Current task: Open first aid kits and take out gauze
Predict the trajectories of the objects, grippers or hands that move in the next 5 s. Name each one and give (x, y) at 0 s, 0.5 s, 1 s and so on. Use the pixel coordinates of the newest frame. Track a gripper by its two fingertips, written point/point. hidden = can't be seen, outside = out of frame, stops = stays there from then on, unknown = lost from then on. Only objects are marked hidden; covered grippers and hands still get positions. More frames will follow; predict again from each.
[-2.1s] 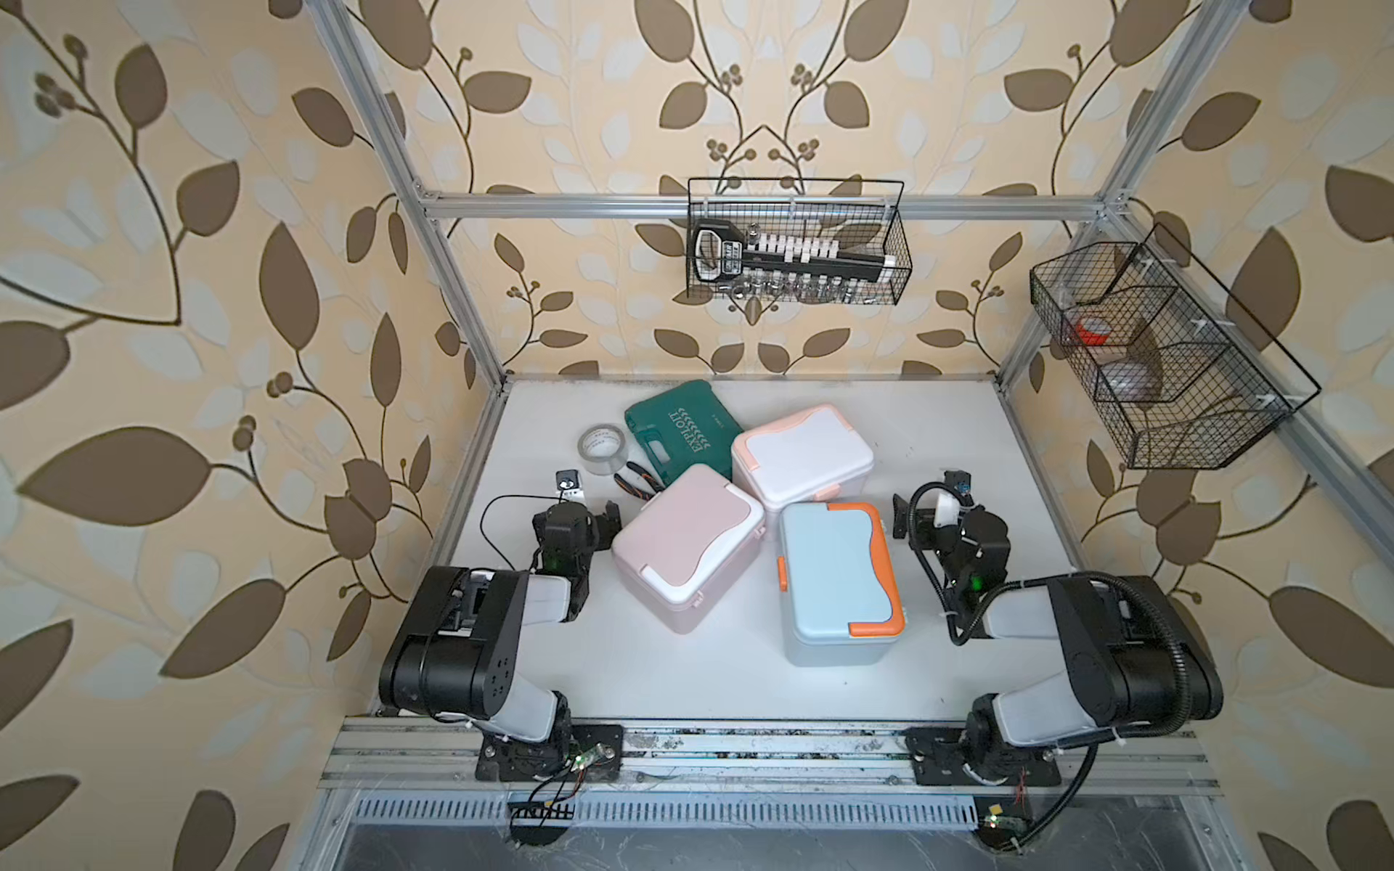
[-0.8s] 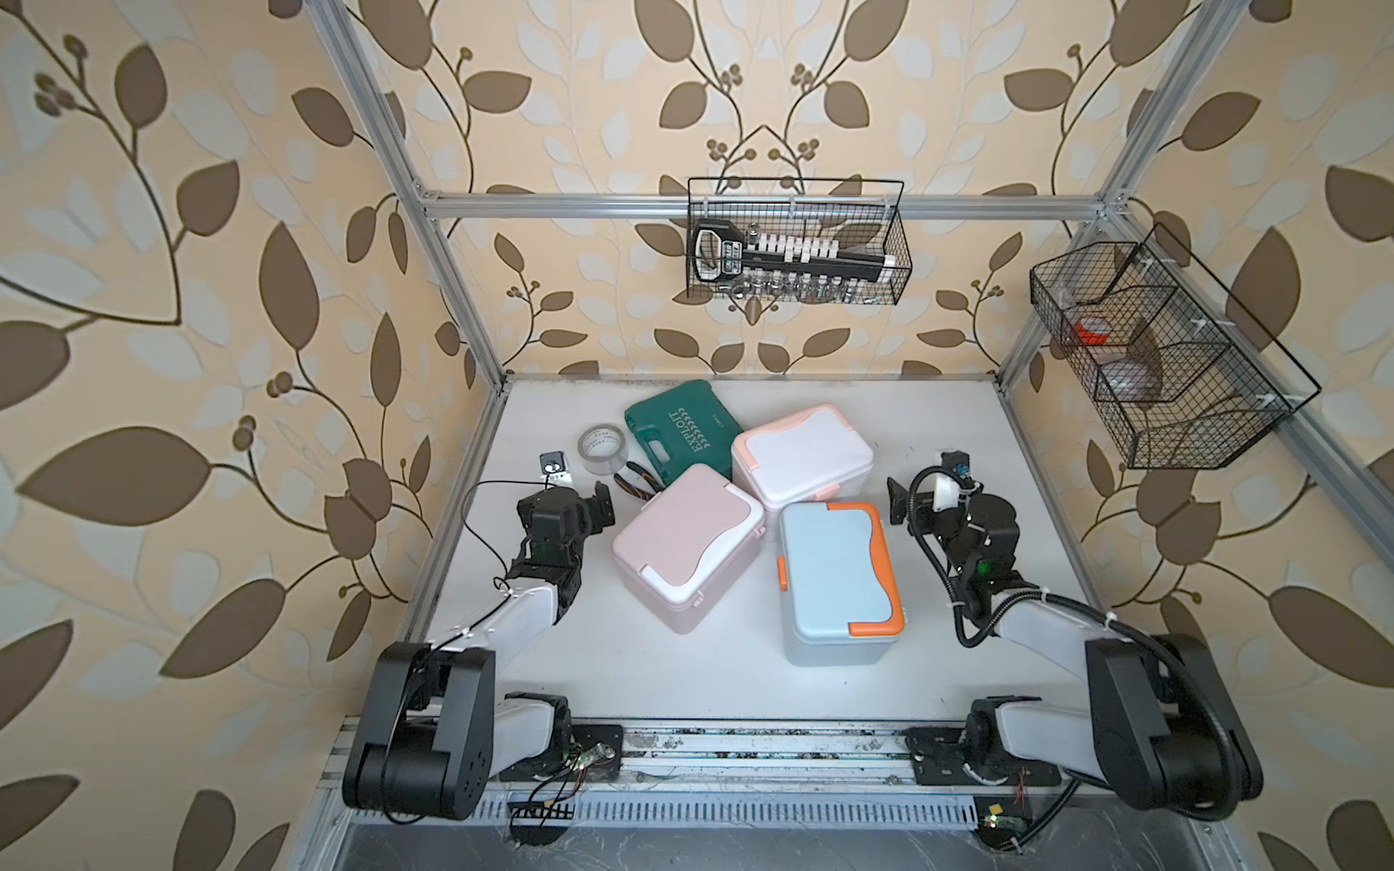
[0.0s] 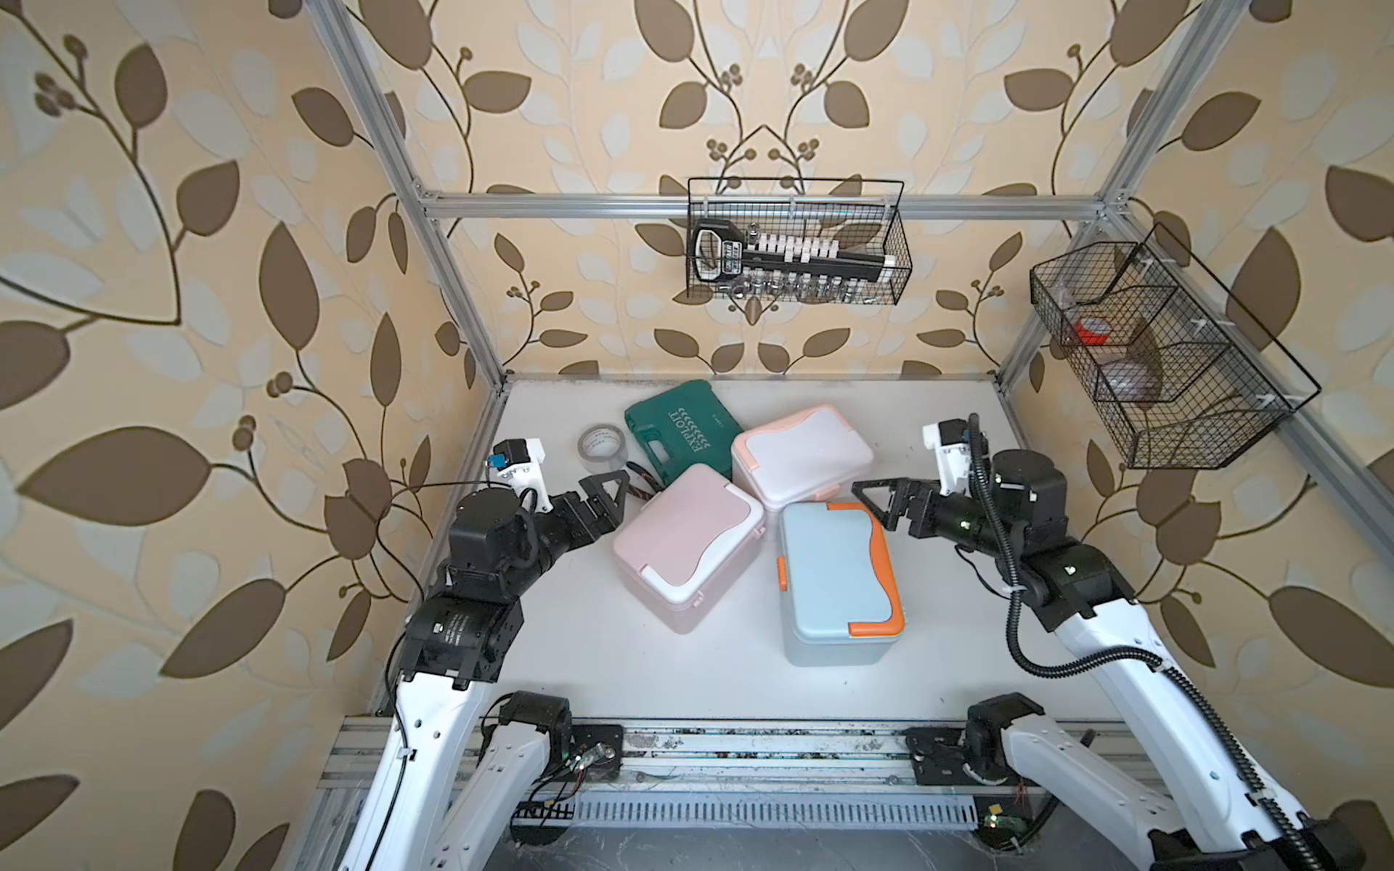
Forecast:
pink first aid kit with white handle: (688, 547) (688, 547) (688, 547) (688, 547) (688, 547) (688, 547) (688, 547) (688, 547) (689, 547) (701, 549) (740, 560)
blue first aid kit with orange handle: (839, 581) (836, 581) (860, 564) (890, 538) (917, 514) (925, 513) (937, 508) (941, 495) (937, 464) stops
white first aid kit with peach handle: (802, 468) (802, 468) (802, 466) (800, 460) (800, 453) (816, 429) (826, 416) stops
robot's left gripper: (580, 495)/(626, 474) (589, 534)/(633, 503) (589, 540)/(632, 508) (598, 543)/(639, 510) (596, 544)/(637, 511) (595, 548)/(636, 515) (593, 549)/(635, 515) (593, 543)/(636, 510) (600, 529)/(643, 497) (631, 549)/(674, 521) (692, 568)/(738, 546)
robot's right gripper: (855, 486)/(889, 487) (708, 691)/(738, 640) (763, 642)/(807, 617) (819, 536)/(867, 530) (770, 499)/(823, 487) (824, 455)/(873, 454) (818, 501)/(873, 495) (878, 539)/(932, 553) (892, 494)/(939, 512) (838, 494)/(884, 502) (809, 525)/(851, 529)

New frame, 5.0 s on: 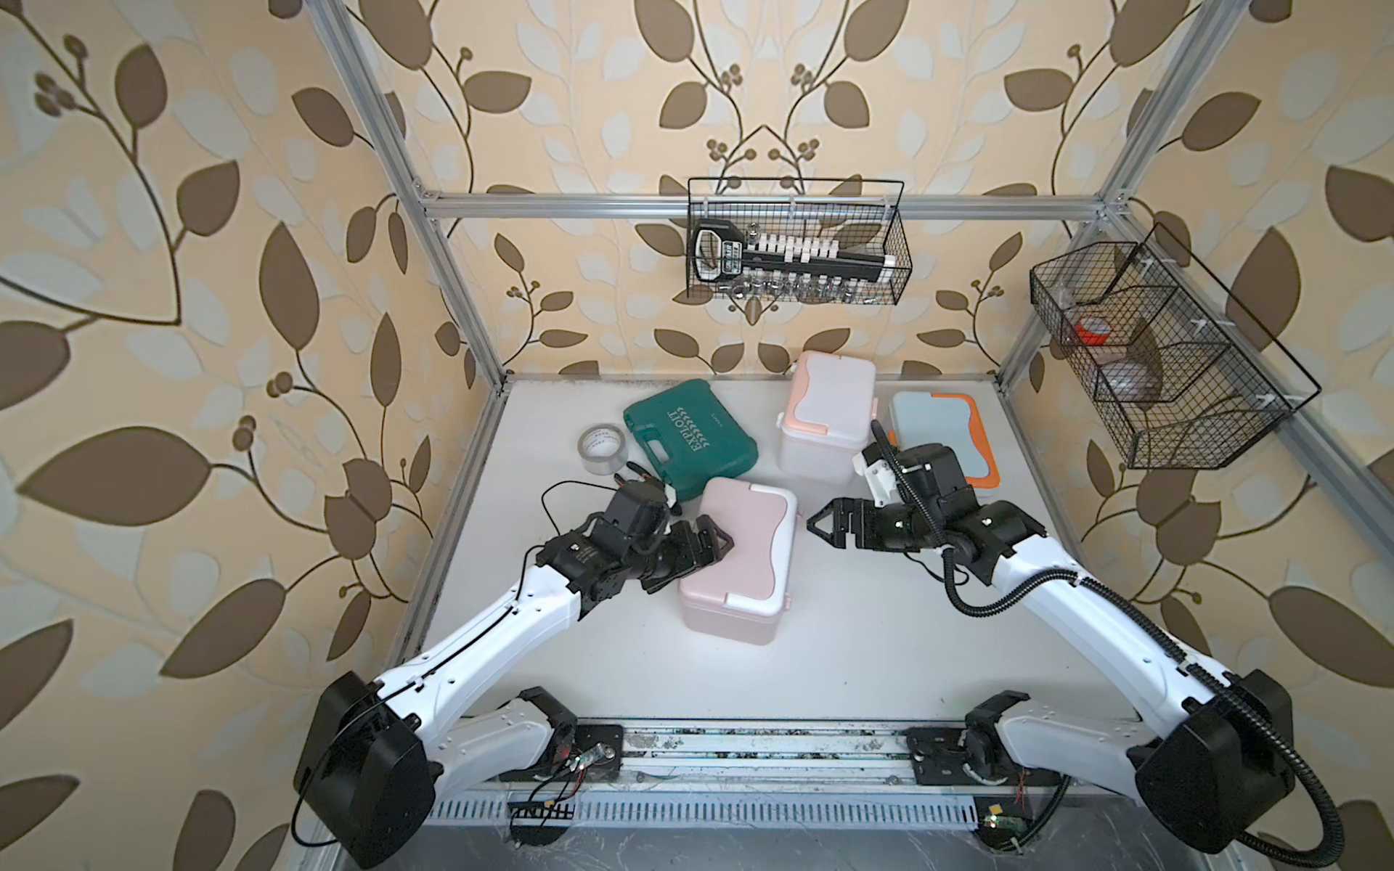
pink first aid kit with white handle: (738, 560) (761, 564) (780, 568) stops
robot's left gripper: (686, 566)/(732, 544) (722, 573)/(769, 557) (683, 558)/(725, 537) (713, 554)/(741, 530) (730, 550)/(749, 528) (734, 555)/(747, 532) (729, 561)/(741, 536) (719, 553)/(728, 529) (692, 563)/(716, 536) (690, 571)/(742, 556) (654, 586)/(712, 576)
robot's right gripper: (809, 524)/(852, 529) (811, 531)/(855, 535) (774, 544)/(816, 531) (775, 549)/(794, 541) (768, 556)/(786, 548) (758, 557)/(779, 549) (755, 553)/(775, 546) (751, 547)/(770, 540) (764, 556)/(799, 545) (799, 554)/(844, 546) (794, 558)/(837, 550)

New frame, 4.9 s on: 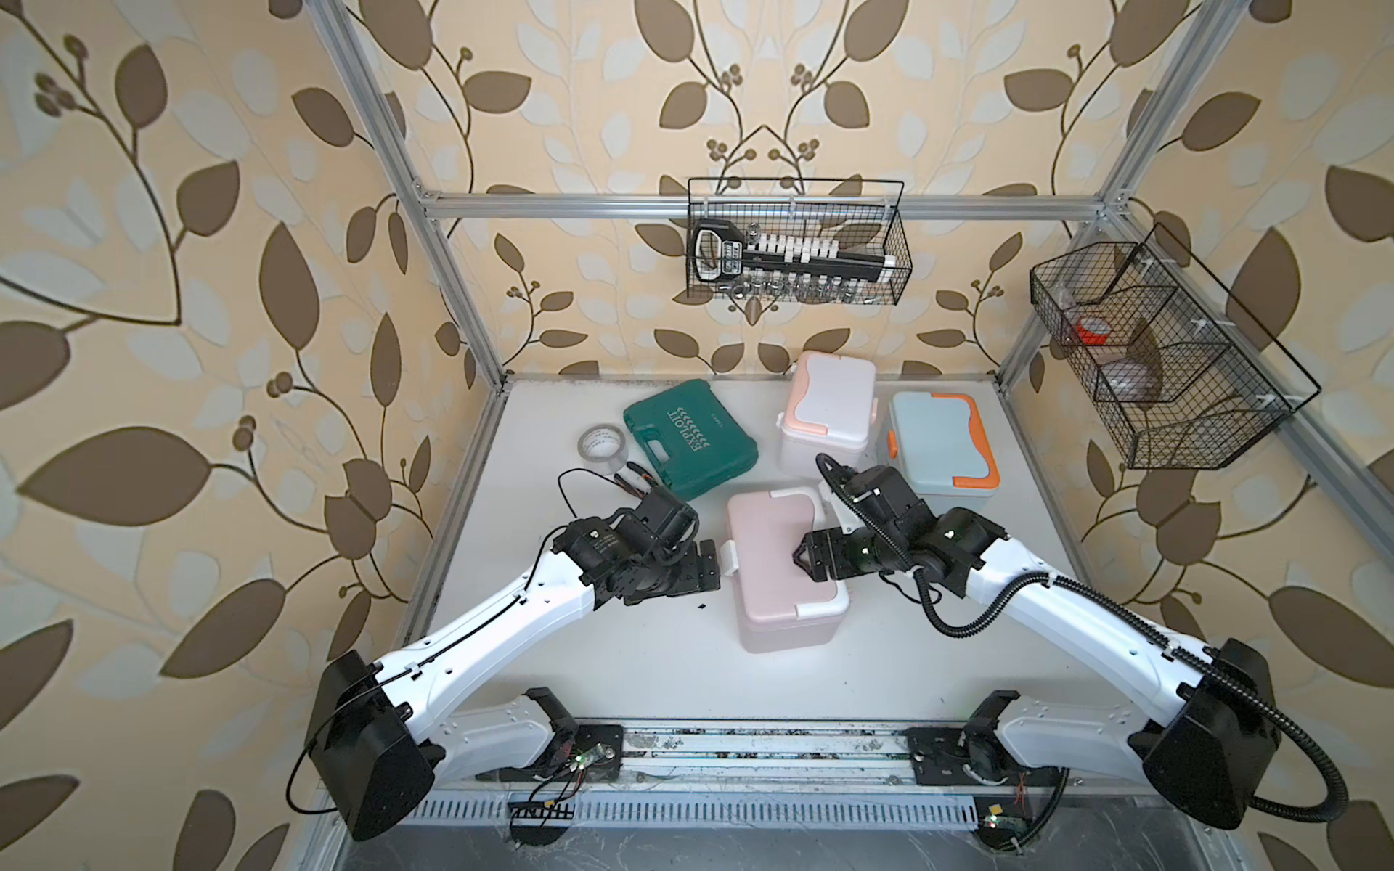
robot's left gripper: (660, 584)/(717, 573) (639, 598)/(697, 587) (684, 561)/(742, 551) (670, 570)/(728, 562) (659, 584)/(716, 573) (717, 567)/(754, 556) (727, 561)/(762, 548) (728, 556)/(765, 541) stops

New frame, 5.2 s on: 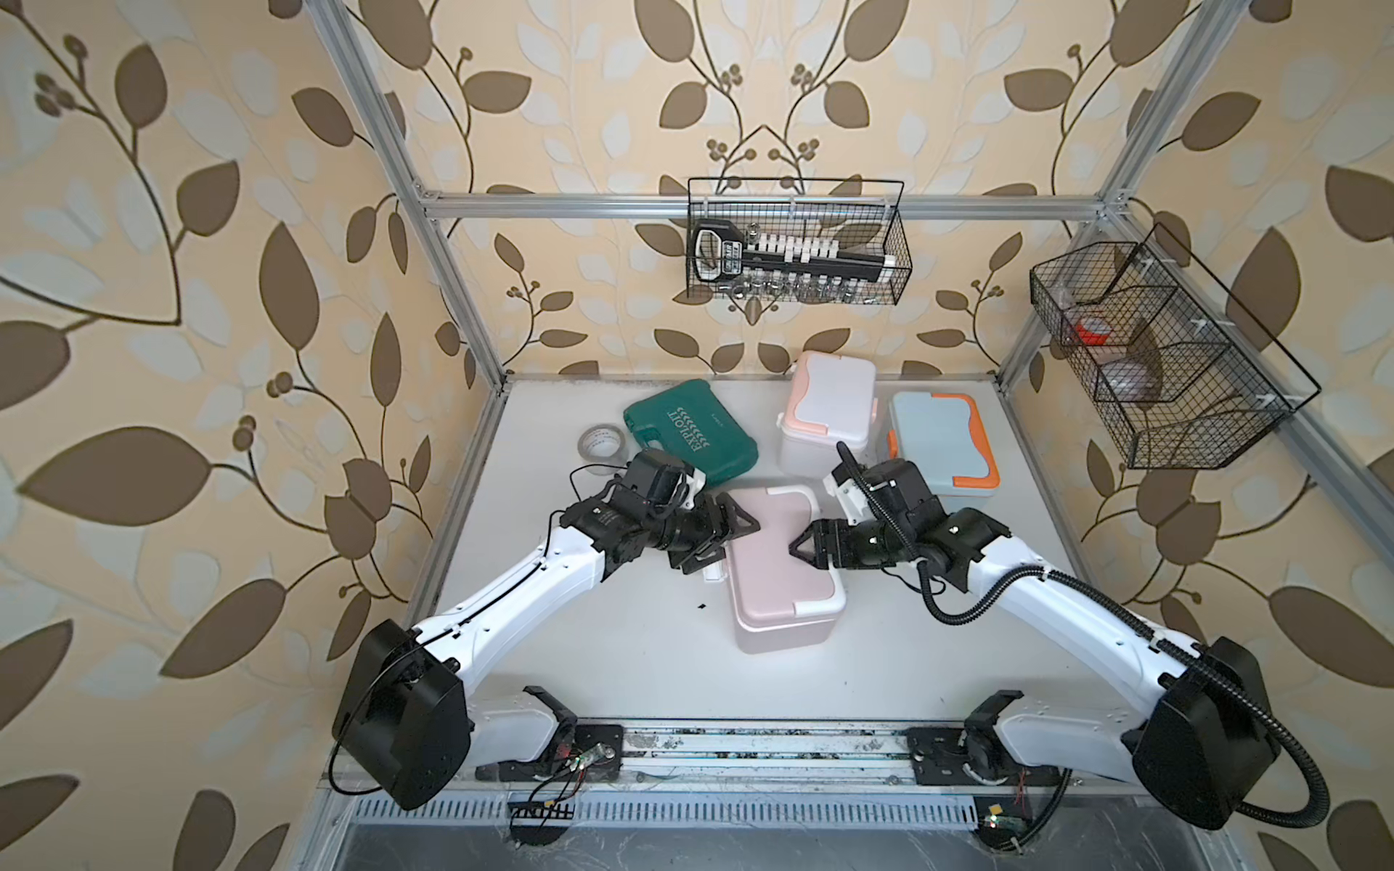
pink first aid kit with white handle: (782, 568) (778, 567) (776, 566) (786, 564) (792, 564) (795, 564) (802, 566) (810, 568) stops
robot's left gripper: (729, 552)/(760, 527) (746, 539)/(772, 512) (774, 513)/(798, 486) (843, 495)/(879, 474) (835, 508)/(886, 494) (766, 515)/(821, 509) (732, 537)/(779, 537) (730, 538)/(766, 539) (748, 526)/(778, 527) (760, 530)/(771, 531) (760, 524)/(762, 524)
robot's right gripper: (790, 550)/(824, 551) (788, 552)/(829, 555) (828, 510)/(862, 521) (872, 484)/(900, 504) (889, 482)/(915, 503) (888, 478)/(912, 495) (859, 502)/(907, 510) (904, 495)/(964, 515) (837, 510)/(875, 507) (819, 528)/(855, 524) (817, 528)/(852, 525)

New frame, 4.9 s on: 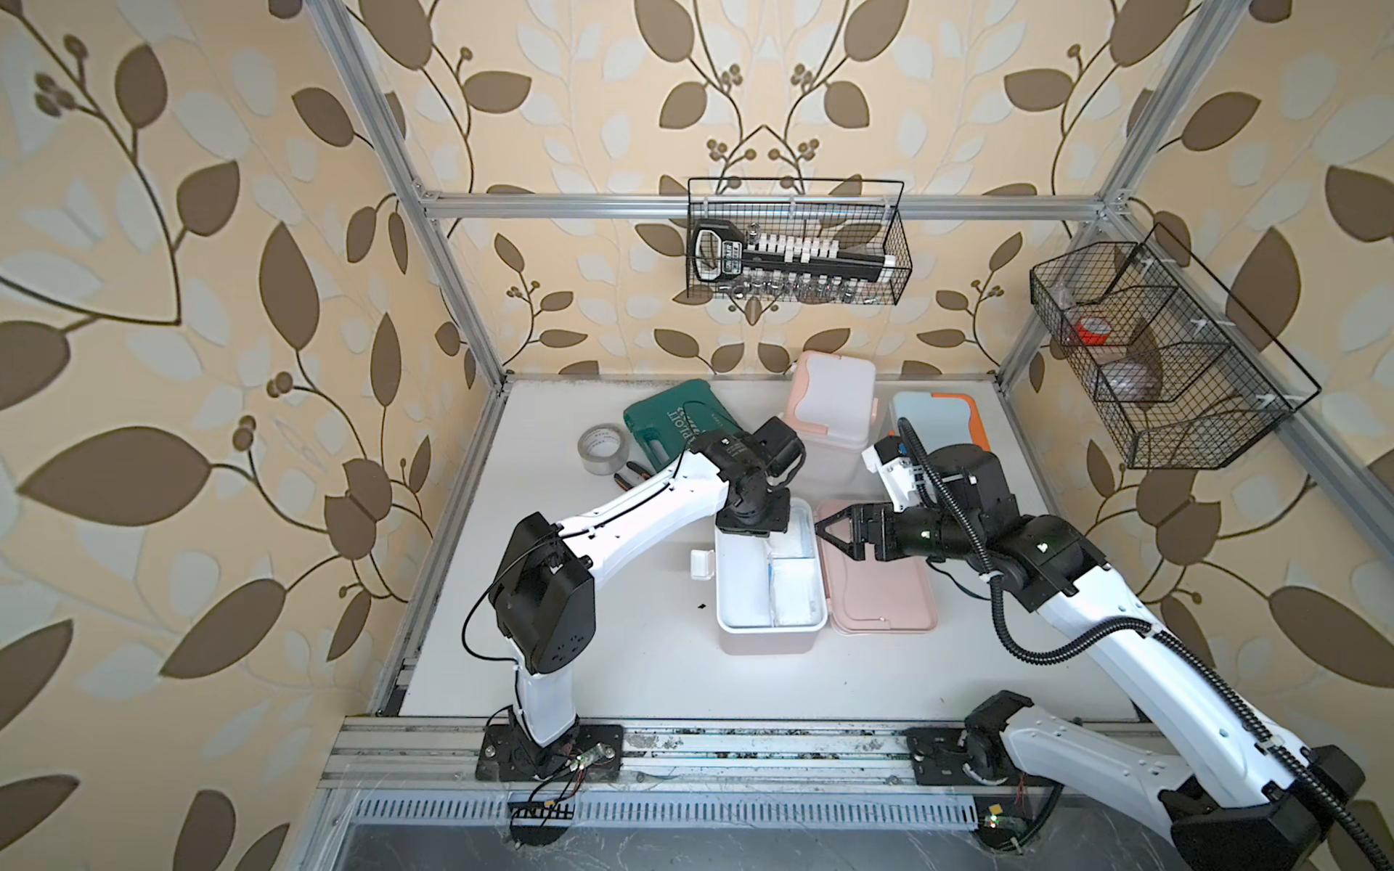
white gauze packet: (786, 531) (710, 492) (565, 492) (531, 496) (525, 501) stops
robot's left gripper: (764, 529)/(766, 529) (688, 487)/(690, 486) (532, 489)/(533, 488) (493, 503)/(494, 501) (502, 508)/(503, 505) (487, 524)/(507, 474) (571, 506)/(614, 465) (687, 559)/(741, 551) (720, 578)/(760, 578) (751, 580)/(780, 581) (764, 583)/(777, 583)
robot's right gripper: (817, 528)/(852, 525) (811, 533)/(849, 529) (804, 539)/(842, 533) (801, 542)/(839, 536) (795, 544)/(833, 539) (791, 548)/(828, 542) (794, 543)/(833, 537) (800, 539)/(841, 533) (810, 535)/(855, 533) stops

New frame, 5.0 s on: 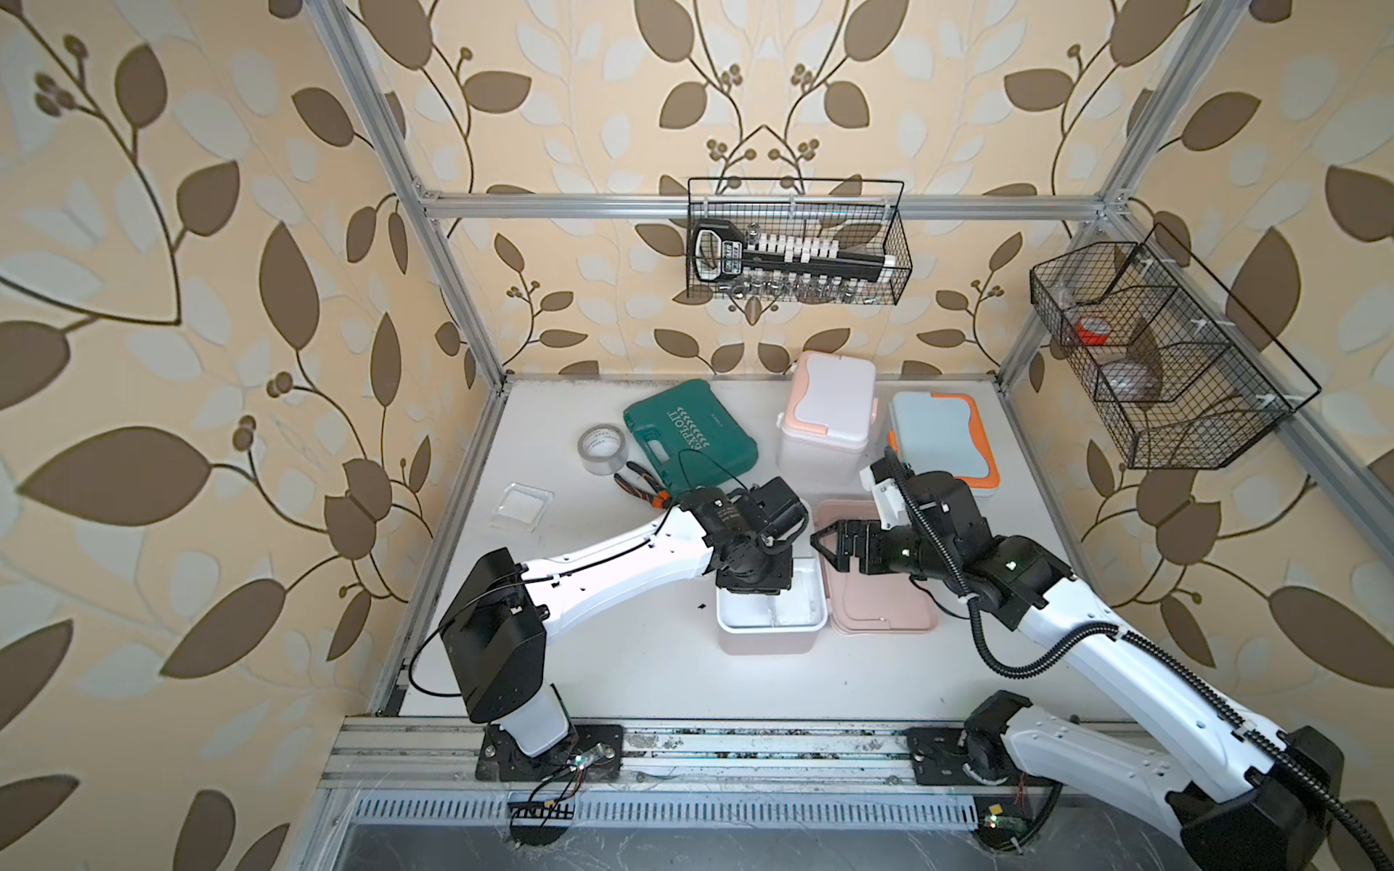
white gauze packet: (793, 590) (787, 591) (780, 582) (782, 592) (782, 592) (782, 592) (782, 592) (775, 581) (665, 503) (586, 487) (571, 492)
robot's left gripper: (764, 583)/(777, 583) (764, 580)/(766, 580) (758, 564)/(760, 564) (759, 576)/(761, 576) (745, 581)/(763, 582) (754, 582)/(760, 583) (754, 582)/(756, 582) (748, 561)/(751, 561) (632, 500)/(634, 499) (554, 492)/(555, 490) (549, 507)/(550, 505)
robot's right gripper: (812, 540)/(857, 539) (809, 543)/(854, 542) (802, 549)/(842, 546) (801, 550)/(842, 547) (802, 555)/(842, 551) (802, 557)/(842, 553) (801, 558)/(841, 554) (801, 561)/(841, 557) (794, 569)/(833, 561) (786, 577)/(825, 564) (786, 577)/(826, 564)

